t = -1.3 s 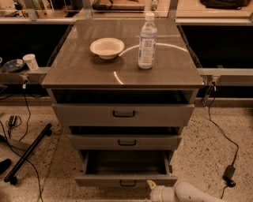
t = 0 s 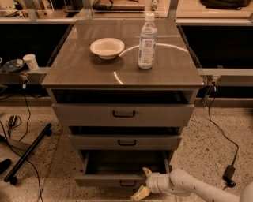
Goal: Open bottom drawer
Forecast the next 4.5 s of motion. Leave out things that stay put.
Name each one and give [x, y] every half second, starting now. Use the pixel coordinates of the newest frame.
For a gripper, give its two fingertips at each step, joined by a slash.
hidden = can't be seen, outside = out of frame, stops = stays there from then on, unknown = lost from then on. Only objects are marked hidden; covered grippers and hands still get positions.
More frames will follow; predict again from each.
gray drawer with black handle: [126, 169] [126, 169] [126, 169] [126, 168] [126, 168] [126, 168] [126, 170] [126, 175] [125, 178] [125, 178]
white gripper with beige fingers: [143, 168]/[131, 199] [141, 165]/[129, 195] [140, 166]/[129, 196] [141, 167]/[129, 197] [139, 160]/[128, 187] [139, 163]/[128, 191] [141, 167]/[129, 196] [143, 173]/[132, 200] [145, 179]/[135, 200] [143, 171]/[132, 200]

